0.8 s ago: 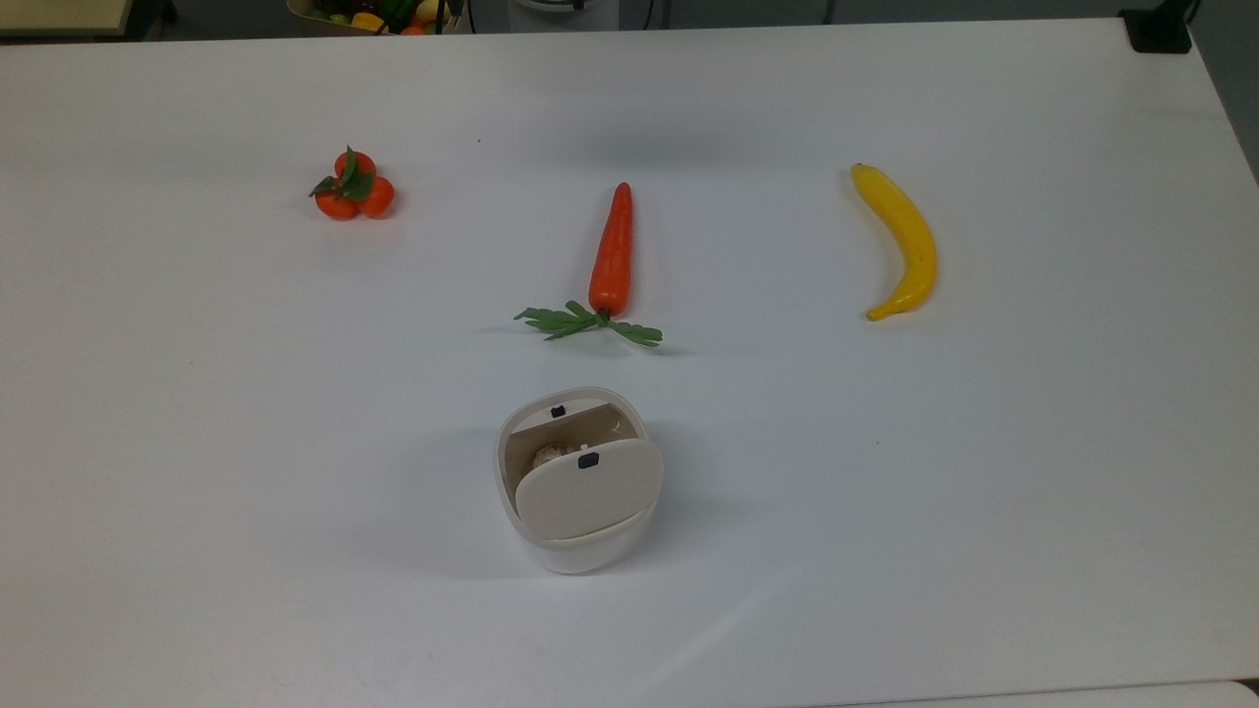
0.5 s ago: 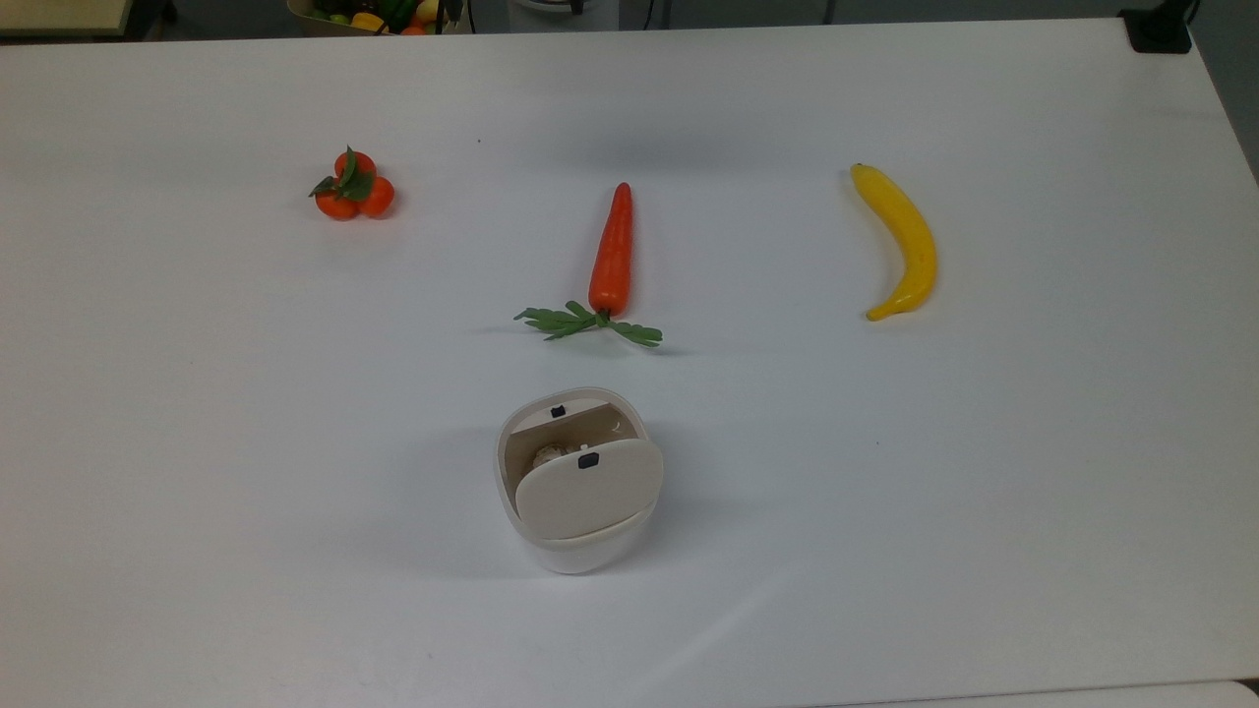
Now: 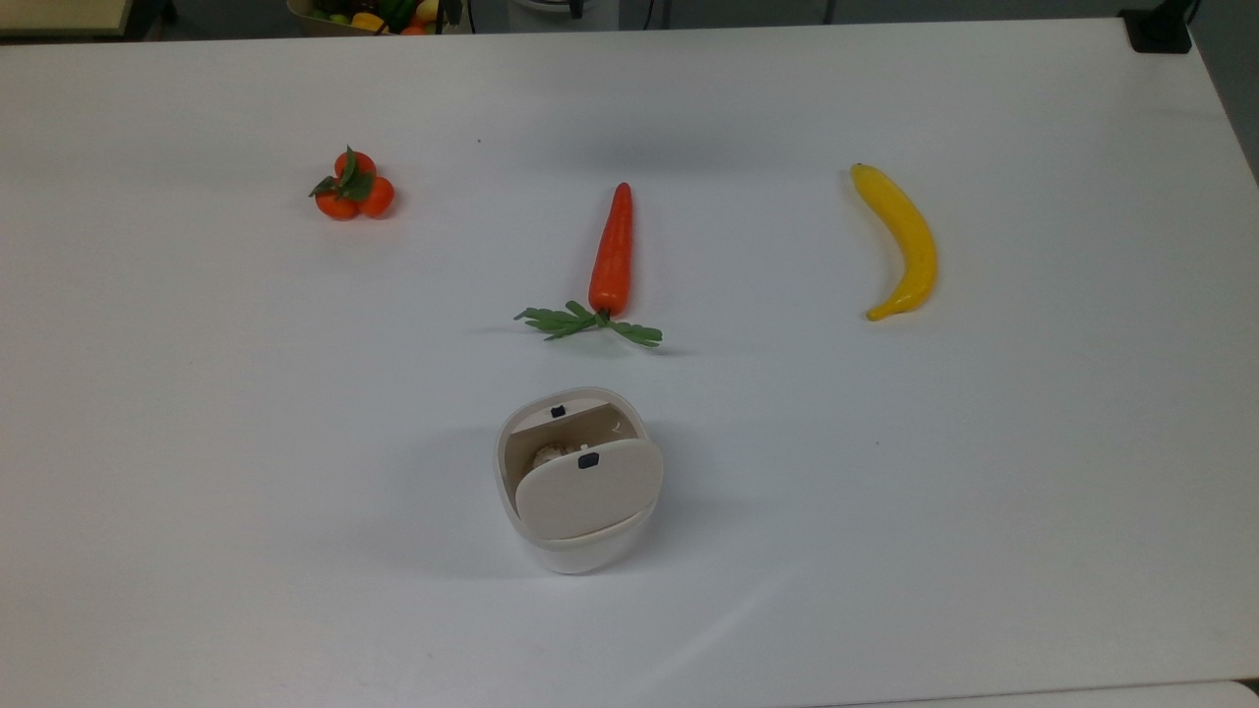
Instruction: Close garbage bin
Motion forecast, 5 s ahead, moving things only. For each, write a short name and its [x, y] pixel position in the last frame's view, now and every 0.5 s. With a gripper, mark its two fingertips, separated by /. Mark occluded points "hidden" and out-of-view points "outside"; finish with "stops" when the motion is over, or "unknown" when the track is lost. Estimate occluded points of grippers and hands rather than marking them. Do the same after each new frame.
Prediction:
gripper: [460, 23]/[571, 17] [480, 45]/[555, 41] [510, 59]/[529, 57] [518, 69]/[519, 69] [513, 123]/[514, 123] [504, 192]/[505, 192] [507, 288]/[508, 288] [513, 377]/[514, 377] [552, 446]/[554, 446] [558, 467]/[559, 467] [554, 468]/[555, 468]

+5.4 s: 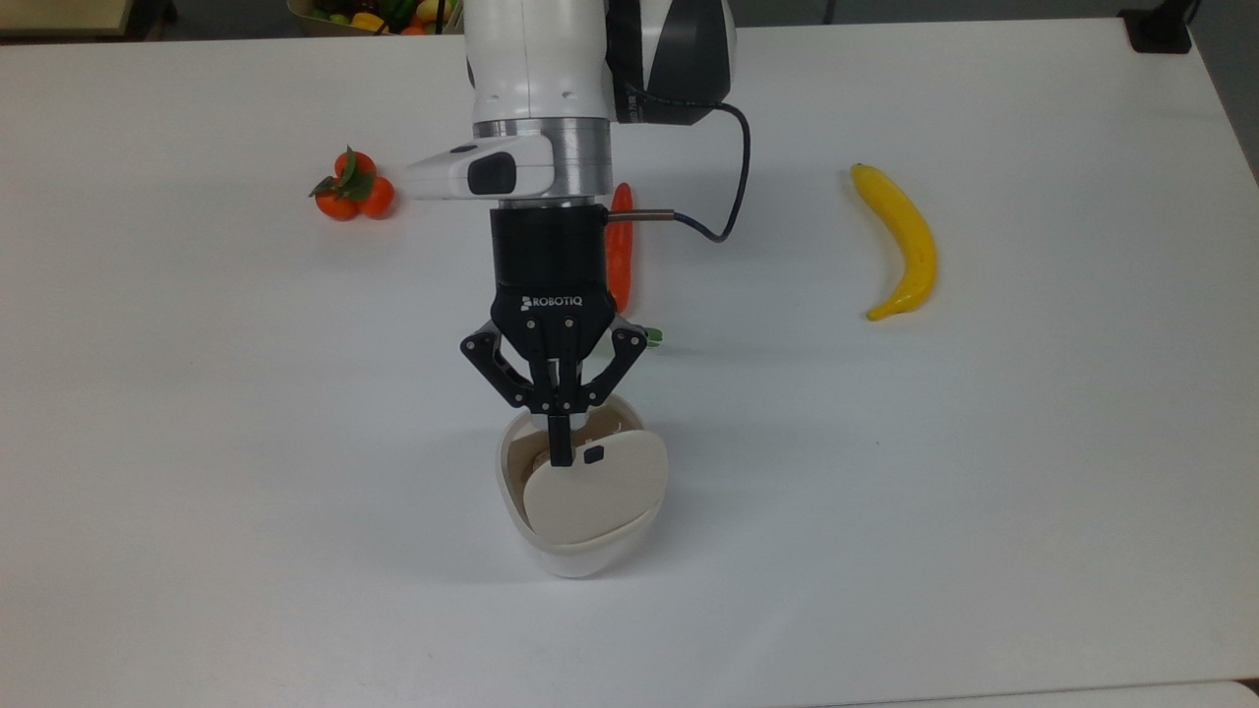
gripper: [562, 465]/[563, 465] [581, 455]/[582, 454] [562, 450]/[563, 450] [537, 454]/[538, 454] [530, 465]/[531, 465] [530, 467]/[531, 467] [529, 464]/[530, 464] [531, 365]/[533, 365] [504, 150]/[568, 145] outside outside

